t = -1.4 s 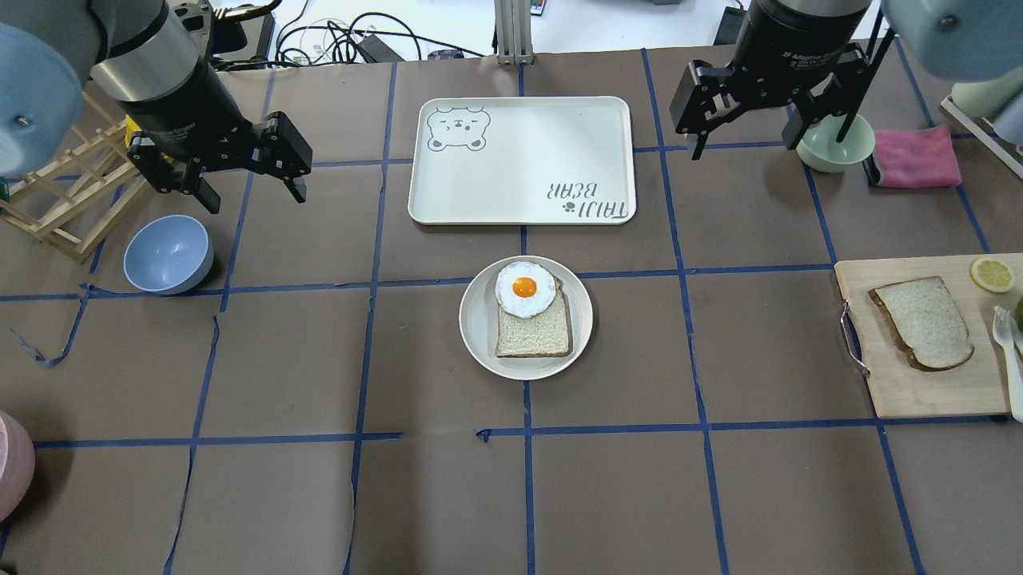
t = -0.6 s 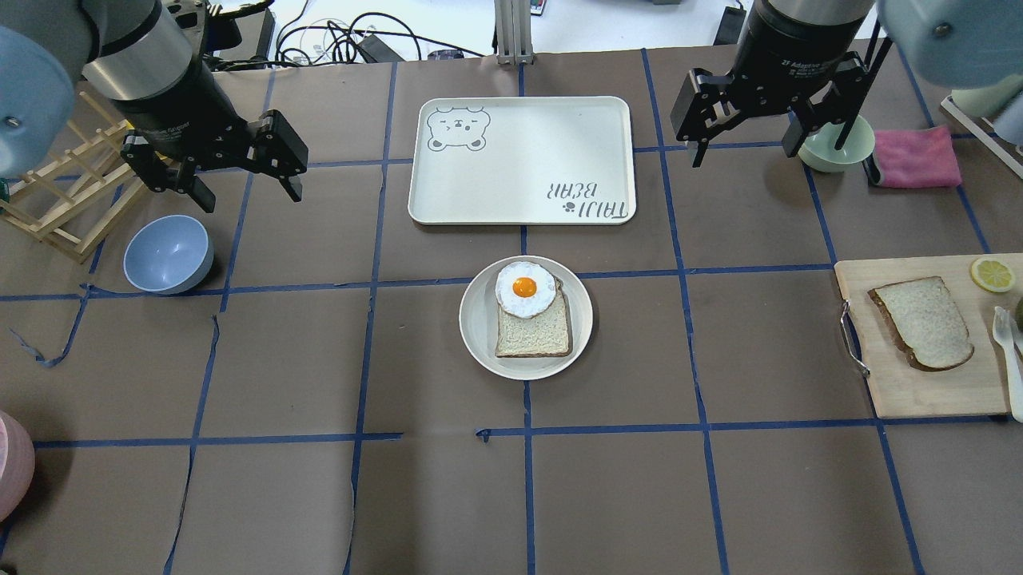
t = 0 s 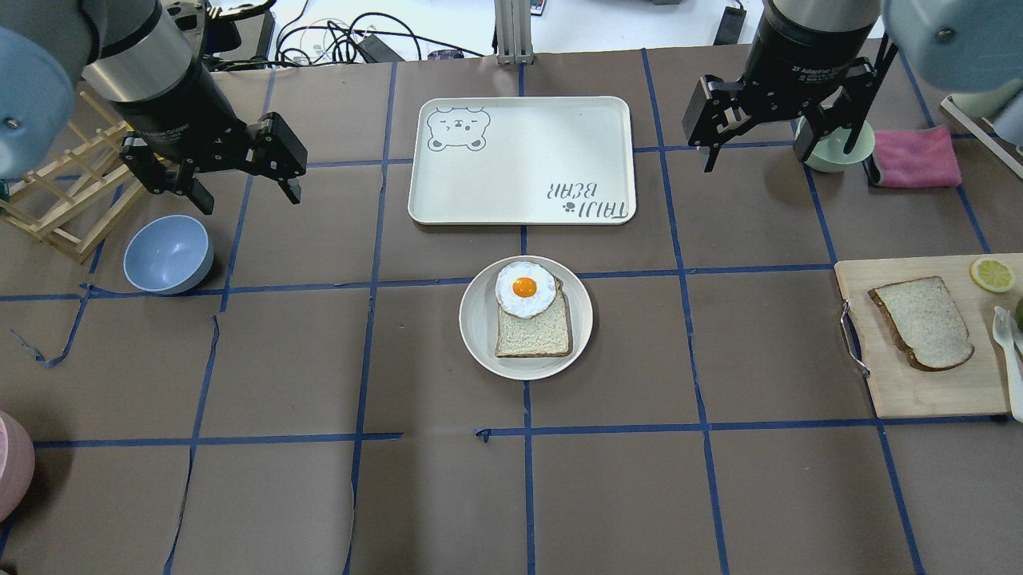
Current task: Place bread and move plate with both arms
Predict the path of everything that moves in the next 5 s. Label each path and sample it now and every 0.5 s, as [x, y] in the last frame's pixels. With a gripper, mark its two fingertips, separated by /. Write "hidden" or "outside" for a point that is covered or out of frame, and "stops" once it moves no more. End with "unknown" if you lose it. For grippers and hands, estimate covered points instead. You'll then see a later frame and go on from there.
robot's left gripper: [214, 208]/[294, 198] [215, 212]/[295, 202] [215, 213]/[295, 204] [217, 222]/[297, 213] [220, 229]/[299, 221] stops
robot's right gripper: [707, 165]/[793, 156] [719, 162]/[806, 153] [729, 161]/[816, 150] [747, 167]/[831, 159] [792, 198]/[871, 192] [841, 267]/[914, 261] [852, 313]/[918, 305] [864, 325]/[928, 316] [879, 329]/[930, 321] [894, 332]/[923, 328] [912, 334]/[919, 333]

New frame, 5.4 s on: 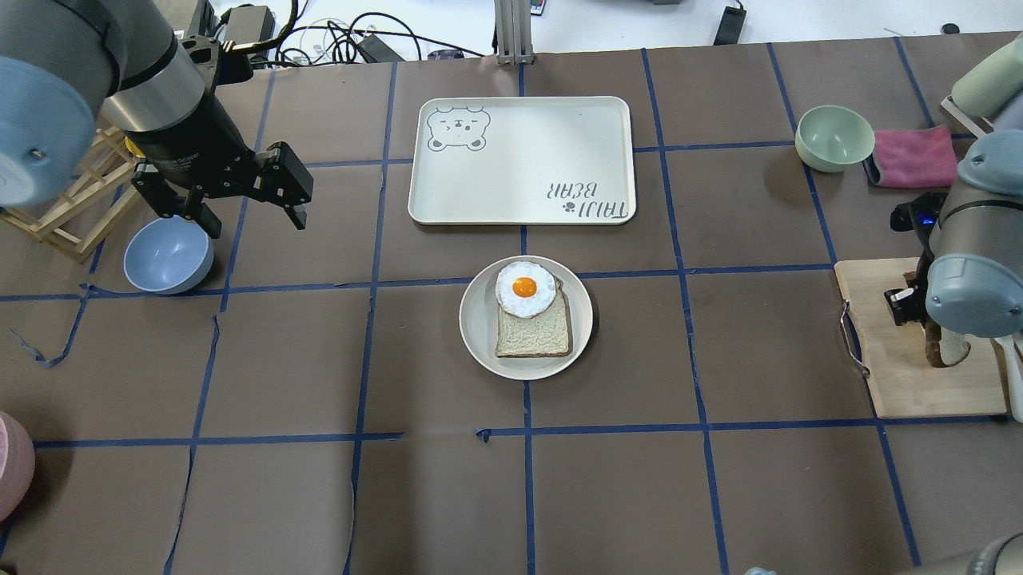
bread slice with dark crust: [946, 321] [857, 279] [733, 251] [578, 270] [545, 288] [548, 294] [550, 298] [552, 303] [553, 307] [535, 308] [526, 308]
robot's right gripper: [922, 316]/[929, 315] [891, 266]/[899, 264] [728, 234]/[735, 233] [561, 259]/[568, 259] [540, 277]/[546, 276] [542, 286]/[548, 285] [544, 290]/[551, 290] [549, 300]/[555, 299] [543, 299]/[554, 298] [516, 288]/[560, 287] [492, 237]/[549, 235]

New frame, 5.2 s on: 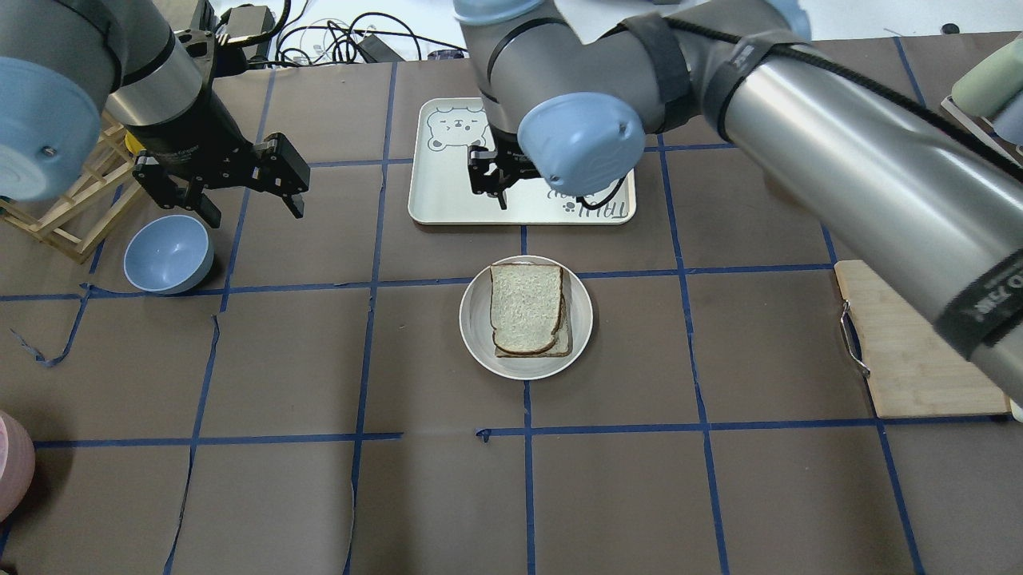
bread slice with dark crust: [526, 308] [526, 308] [526, 308] [526, 308] [526, 308] [526, 308] [526, 308] [525, 293] [527, 264] [526, 204] [520, 146]
round white plate: [526, 318] [526, 318] [526, 318] [526, 318] [526, 318] [526, 318] [526, 318] [525, 303] [526, 275] [524, 215] [516, 157]
square bread slice: [532, 321] [532, 321] [532, 321] [532, 321] [532, 321] [532, 321] [532, 321] [532, 306] [534, 278] [532, 219] [525, 160]
robot's left gripper: [218, 227]/[296, 218] [229, 217]/[304, 207] [296, 244]/[361, 232] [374, 277]/[430, 267] [411, 295]/[458, 287] [428, 315]/[472, 310] [437, 322]/[472, 317] [459, 316]/[461, 316] [464, 280]/[467, 279] [456, 240]/[459, 239] [451, 173]/[454, 172]
robot's right gripper: [507, 204]/[572, 198] [600, 144]/[678, 130] [664, 151]/[744, 135] [687, 155]/[768, 140] [690, 155]/[772, 141] [698, 149]/[780, 136] [698, 142]/[781, 129] stops

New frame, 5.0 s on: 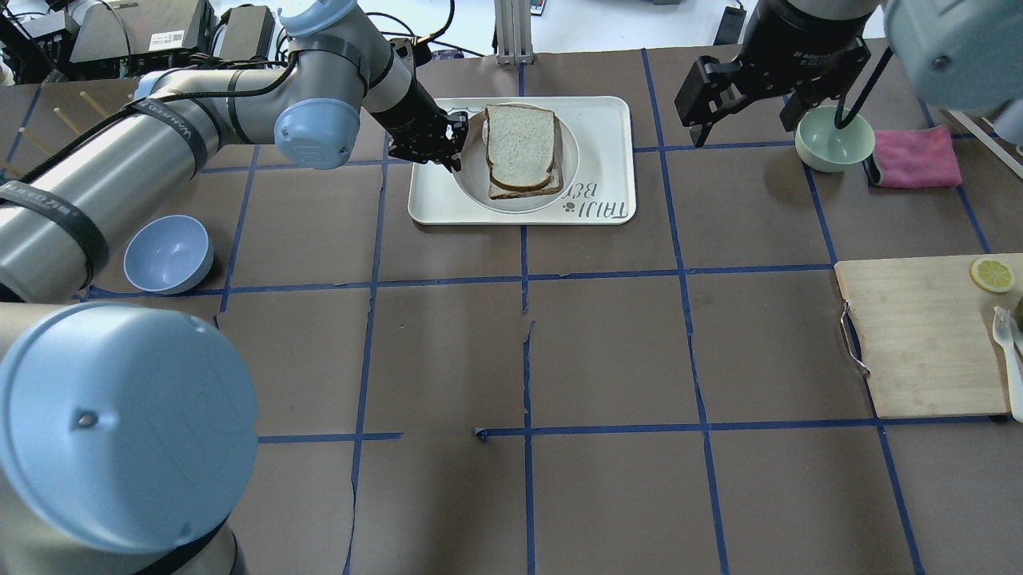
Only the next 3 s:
robot's left gripper: [451, 177]/[454, 176] [459, 152]/[462, 151] [454, 155]/[471, 149] [409, 144]/[456, 129] [347, 120]/[406, 103] [281, 155]/[351, 143] [248, 204]/[324, 195]

